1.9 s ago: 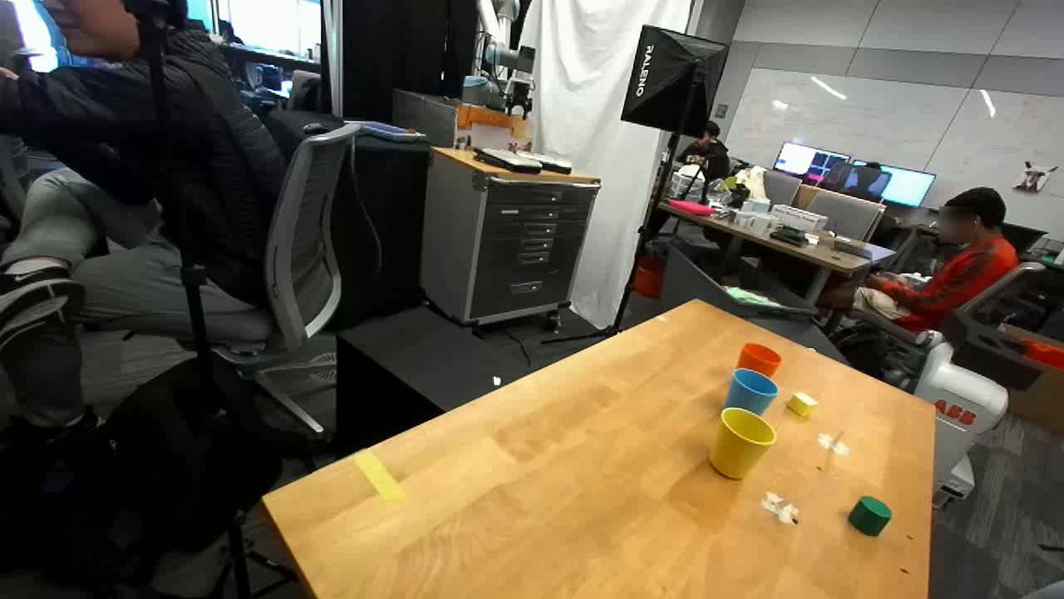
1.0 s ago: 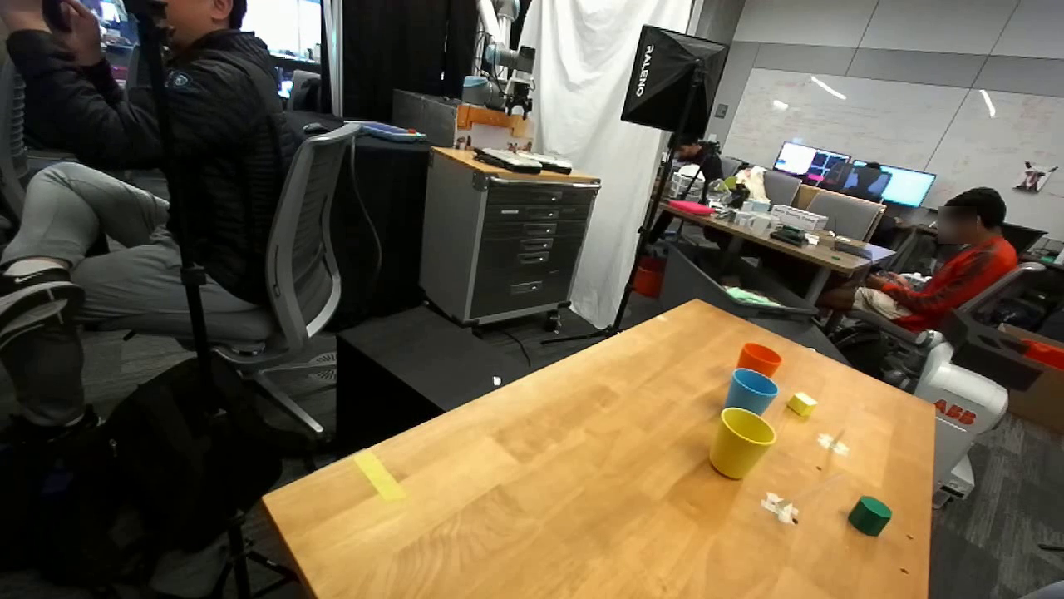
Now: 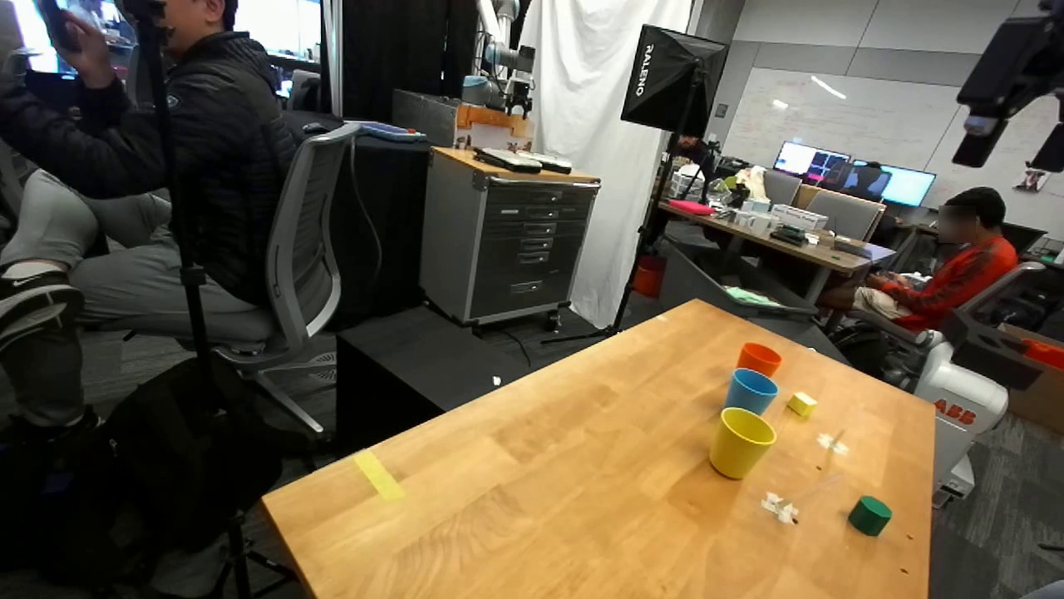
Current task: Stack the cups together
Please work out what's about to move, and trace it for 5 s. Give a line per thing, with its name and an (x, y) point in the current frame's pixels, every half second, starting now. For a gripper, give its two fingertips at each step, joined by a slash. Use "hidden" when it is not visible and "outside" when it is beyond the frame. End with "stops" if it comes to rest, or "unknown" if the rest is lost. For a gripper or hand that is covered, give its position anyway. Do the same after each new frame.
gripper: (1043, 167)/(969, 164) (1007, 205)/(929, 194) (984, 243)/(912, 225) (974, 273)/(905, 253) (966, 280)/(898, 261) (959, 284)/(892, 264) (899, 298)/(842, 279) (852, 314)/(801, 296) (834, 335)/(785, 318) (820, 358)/(772, 341) (808, 367)/(761, 350)

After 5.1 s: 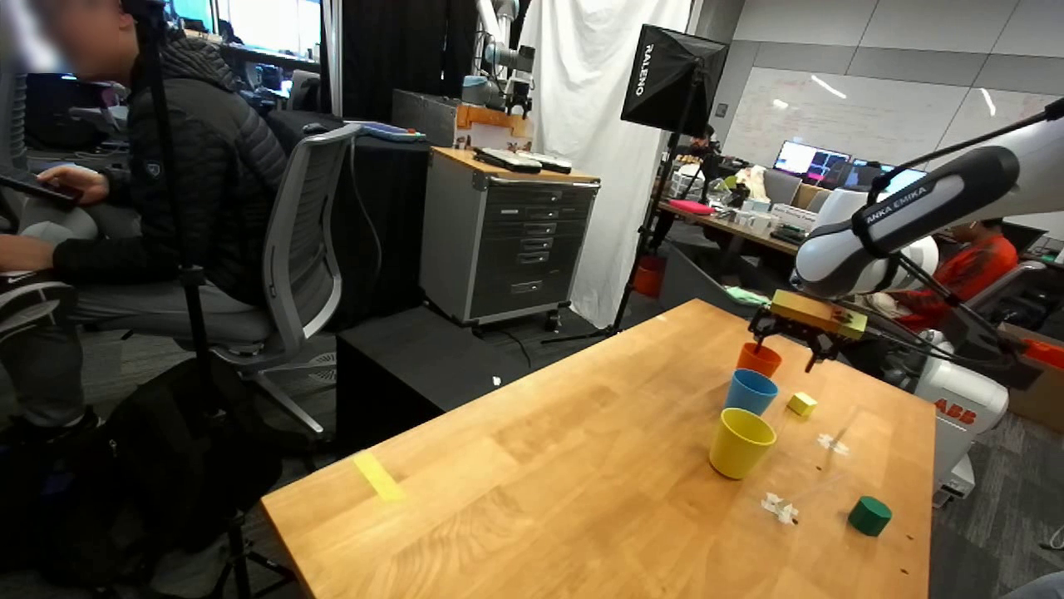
orange cup: (756, 364) (755, 364) (753, 363) (746, 359) (730, 338) (734, 310) (742, 312) (759, 329) (777, 347) (794, 363) (789, 361)
gripper: (806, 370)/(759, 353) (791, 382)/(756, 368) (771, 377)/(763, 374) (766, 374)/(763, 373) (747, 349)/(744, 347) (750, 319)/(747, 318) (763, 320)/(760, 319) (777, 342)/(774, 341) (807, 351)/(803, 349) (818, 373)/(814, 372) (815, 374)/(811, 372)

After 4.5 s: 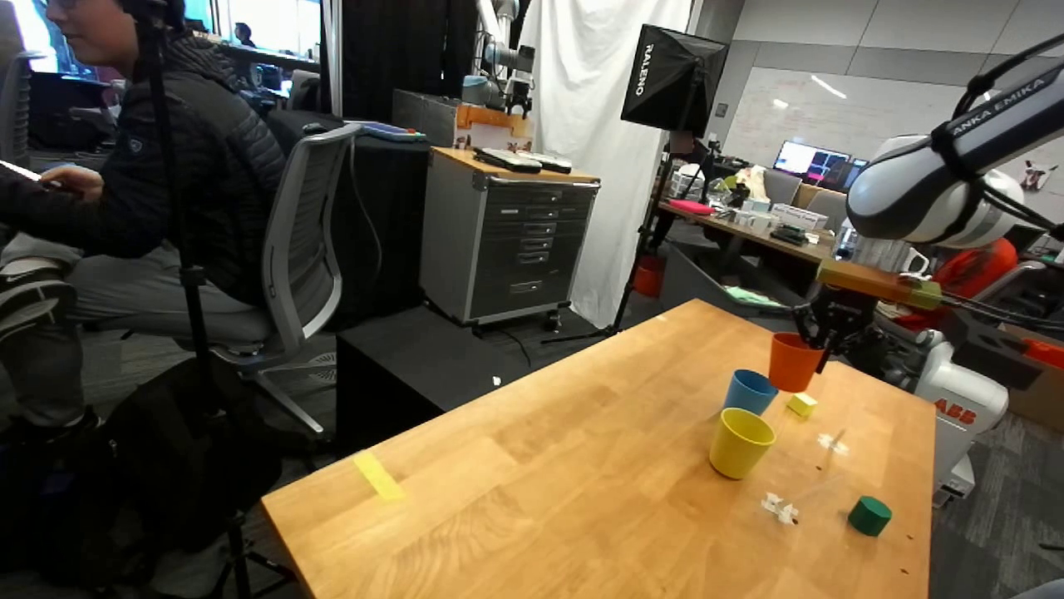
orange cup: (795, 363) (789, 362) (784, 360) (777, 361) (765, 366) (758, 366) (759, 379) stops
gripper: (817, 372)/(814, 370) (815, 374)/(811, 373) (812, 371)/(808, 370) (800, 371)/(796, 370) (785, 378)/(781, 377) (778, 379)/(775, 378) (782, 392)/(777, 390) (795, 397)/(763, 386) (787, 380)/(755, 368) stops

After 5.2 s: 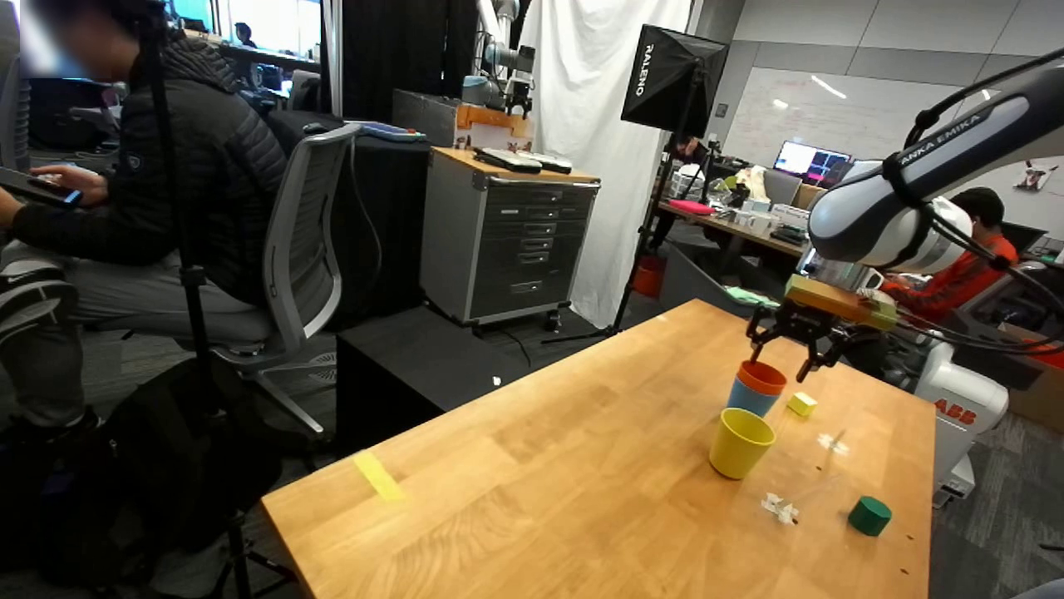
orange cup: (756, 386) (756, 386) (756, 386) (753, 385) (751, 379) (755, 365) (759, 352) (764, 348) (771, 364) (775, 380) (773, 393)
blue cup: (752, 396) (752, 396) (752, 396) (749, 395) (747, 391) (751, 379) (754, 367) (759, 365) (765, 384) (769, 401) (766, 413)
gripper: (798, 380)/(754, 364) (804, 396)/(760, 380) (806, 402)/(760, 387) (786, 404)/(765, 397) (771, 395)/(767, 394) (770, 387)/(765, 386) (774, 366)/(769, 365) (792, 353)/(787, 352) (802, 363)/(796, 362) (803, 396)/(797, 395) (796, 403)/(791, 402)

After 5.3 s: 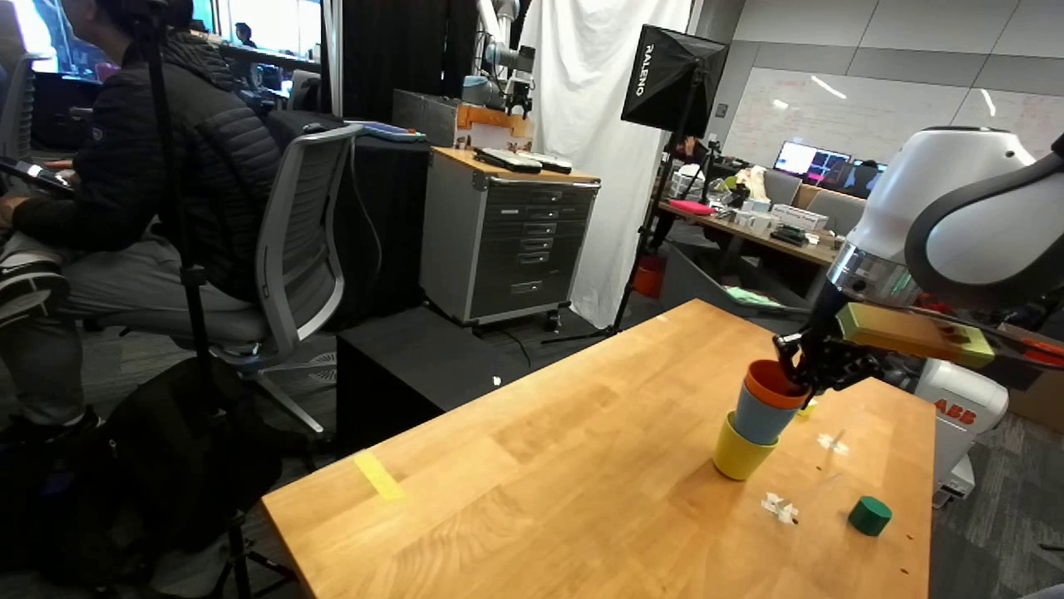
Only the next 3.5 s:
orange cup: (773, 393) (779, 407) (780, 415) (781, 422) stops
blue cup: (765, 413) (771, 424) (773, 431) stops
yellow cup: (745, 444) (756, 446) (762, 447) stops
gripper: (796, 404)/(790, 403) (804, 419)/(799, 418) (807, 435)/(801, 433) (804, 436)/(791, 432) (817, 438)/(779, 429) (822, 416)/(770, 404) (833, 382)/(780, 371) (877, 378)/(835, 378)

